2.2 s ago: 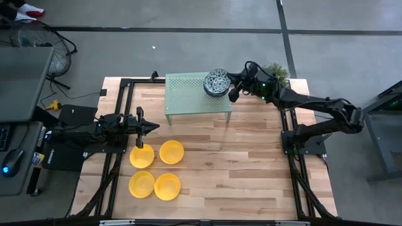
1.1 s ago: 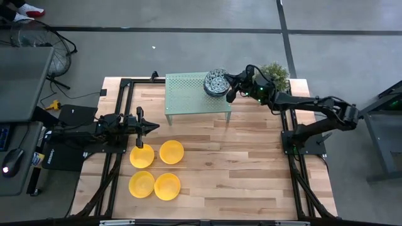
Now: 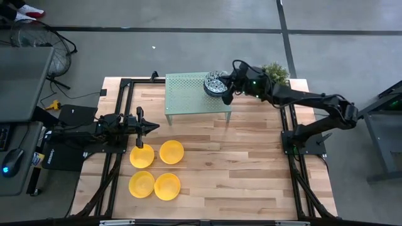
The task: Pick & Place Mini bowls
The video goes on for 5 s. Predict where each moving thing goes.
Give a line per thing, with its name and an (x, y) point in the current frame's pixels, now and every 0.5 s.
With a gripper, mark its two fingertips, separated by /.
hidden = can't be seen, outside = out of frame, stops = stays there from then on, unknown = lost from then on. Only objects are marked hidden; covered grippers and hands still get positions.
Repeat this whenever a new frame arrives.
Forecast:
robot's right gripper: (218, 78)/(218, 78) (221, 100)/(221, 100) (230, 122)/(230, 122) (235, 127)/(235, 127) (241, 128)/(241, 128) (245, 131)/(245, 131) (251, 135)/(251, 135) (254, 137)/(254, 137) (253, 133)/(253, 133) (253, 133)/(253, 133) (251, 130)/(251, 130)

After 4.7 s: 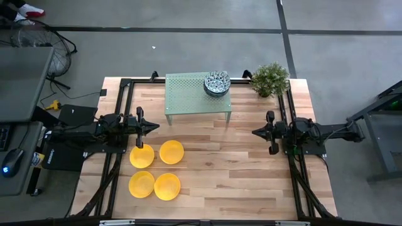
robot's left gripper: (159, 126)/(159, 127) (159, 126)/(159, 127) (159, 126)/(159, 127) (159, 126)/(159, 127) (159, 125)/(159, 125) (159, 124)/(159, 125) (154, 124)/(154, 128) (151, 135)/(149, 141) (142, 140)/(141, 146) stops

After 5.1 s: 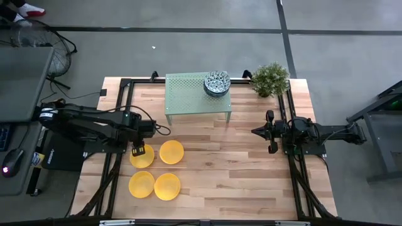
yellow bowl: (142, 156) (143, 156) (144, 153) (154, 137) (165, 116) (175, 98) (179, 93) (181, 92) stops
robot's left gripper: (140, 141)/(141, 145) (141, 144)/(141, 144) (141, 141)/(141, 141) (149, 127)/(149, 127) (162, 103)/(162, 103) (171, 86)/(171, 86) (173, 83)/(173, 83) (177, 83)/(177, 83) (176, 82)/(177, 83) (175, 78)/(177, 82) (168, 85)/(169, 90)

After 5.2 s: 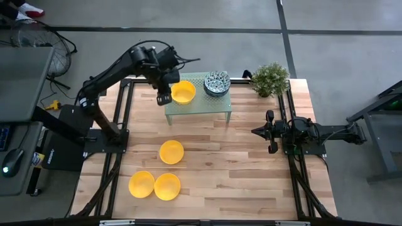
yellow bowl: (141, 185) (141, 185) (141, 185) (141, 185) (141, 185) (141, 185) (143, 183) (146, 175) (158, 139) (173, 103) (178, 94)
robot's left gripper: (169, 90)/(170, 95) (153, 122)/(153, 128) (136, 146)/(135, 152) (137, 166)/(136, 172) (139, 169)/(138, 175) (140, 170)/(139, 175) (140, 172)/(140, 173) (144, 163)/(144, 163) (154, 125)/(155, 125) (169, 87)/(169, 87) (175, 75)/(175, 75)

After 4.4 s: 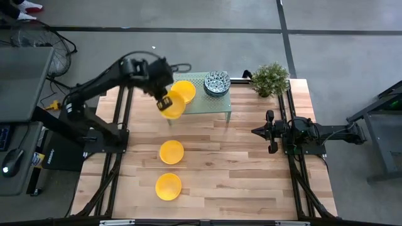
yellow bowl: (171, 105) (177, 96) (182, 87) (181, 90) stops
robot's left gripper: (166, 93)/(166, 93) (175, 75)/(175, 75) (178, 77)/(178, 77) (175, 81)/(175, 81) (174, 81)/(176, 83) (173, 70)/(176, 74) (172, 85)/(175, 90) (159, 105)/(163, 110) (151, 121)/(155, 126) (157, 137)/(160, 142) (162, 147)/(165, 151)

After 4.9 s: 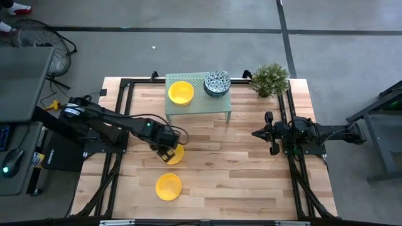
yellow bowl: (171, 152) (172, 153) (172, 153) (172, 155) (170, 160) (169, 158) (169, 139) (171, 117) (176, 98) (180, 88) (180, 90)
robot's left gripper: (160, 146)/(163, 150) (158, 148)/(162, 152) (157, 150)/(160, 153) (159, 151)/(163, 154) (161, 153)/(161, 153) (160, 150)/(160, 150) (158, 130)/(158, 130) (160, 109)/(160, 109) (165, 90)/(165, 90) (171, 83)/(171, 83) (169, 85)/(169, 85)

